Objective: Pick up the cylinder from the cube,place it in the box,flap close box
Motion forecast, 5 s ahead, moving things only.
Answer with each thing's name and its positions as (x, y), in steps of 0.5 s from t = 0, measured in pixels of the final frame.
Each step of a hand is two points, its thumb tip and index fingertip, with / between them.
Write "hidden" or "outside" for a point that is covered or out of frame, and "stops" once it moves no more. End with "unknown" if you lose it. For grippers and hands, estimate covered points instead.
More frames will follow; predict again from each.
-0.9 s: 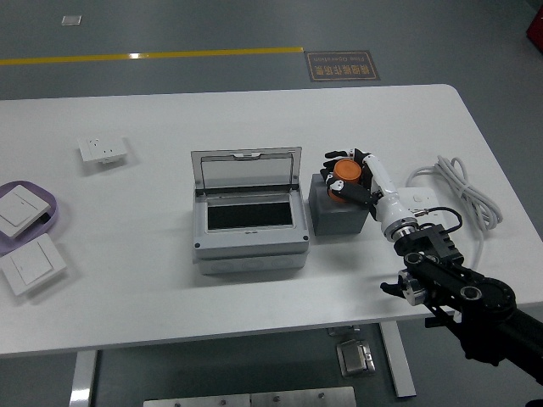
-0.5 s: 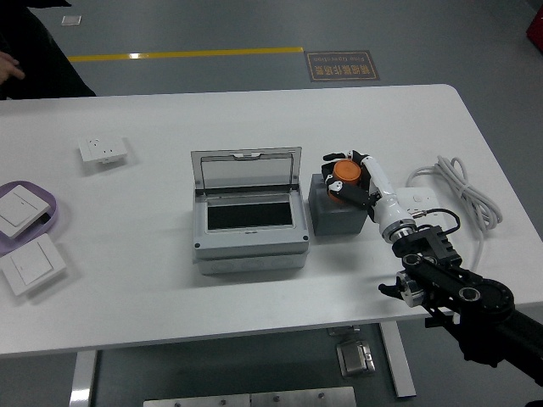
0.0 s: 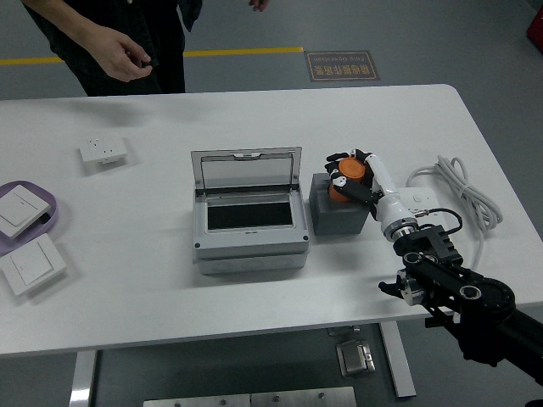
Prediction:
orange cylinder: (346, 179) (360, 152) (302, 157) (269, 180) (255, 203) (250, 206) (244, 218) hidden hidden hidden hidden
transparent hinged box lid: (246, 170) (246, 170) (246, 170) (246, 170) (246, 170) (246, 170) (246, 170) (246, 171) (246, 172) (247, 180) (249, 211)
white and black robot hand: (329, 169)/(327, 158) (346, 142)/(342, 128) (279, 156)/(270, 143) (246, 187)/(237, 163) (237, 214)/(227, 179) (231, 218)/(219, 190) (221, 225)/(213, 194) (210, 191)/(210, 156) (216, 161)/(221, 129) (217, 184)/(220, 152) (218, 213)/(215, 181)
human hand on the left: (149, 59)/(150, 70) (197, 141)/(187, 176) (214, 148)/(191, 187) (221, 151)/(193, 193) (222, 150)/(193, 194) (222, 149)/(193, 195) (221, 150)/(193, 195) (220, 150)/(192, 195) (220, 150)/(192, 195) (221, 152)/(192, 195) (202, 143)/(173, 183)
human hand on the right: (251, 3)/(260, 10) (273, 101)/(290, 123) (275, 132)/(300, 163) (275, 148)/(304, 181) (274, 150)/(303, 184) (274, 149)/(302, 187) (274, 149)/(301, 188) (275, 149)/(302, 188) (276, 149)/(302, 188) (277, 150)/(310, 184) (261, 146)/(293, 169)

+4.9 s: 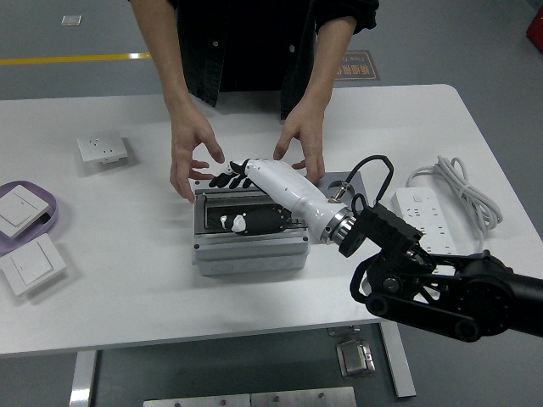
white and black robot hand: (214, 219)/(210, 185) (234, 190)/(236, 164) (310, 139)/(312, 122) (402, 129)/(399, 106) (442, 129)/(436, 100) (456, 124)/(453, 92) (464, 122)/(462, 88) (463, 119)/(460, 84) (446, 109)/(443, 75) (446, 116)/(444, 81) (451, 123)/(450, 88)
human hand on the left: (222, 161)/(193, 202) (119, 71)/(93, 107) outside outside outside outside outside outside outside outside outside
human hand on the right: (277, 159)/(313, 184) (197, 95)/(213, 108) outside outside outside outside outside outside outside outside outside

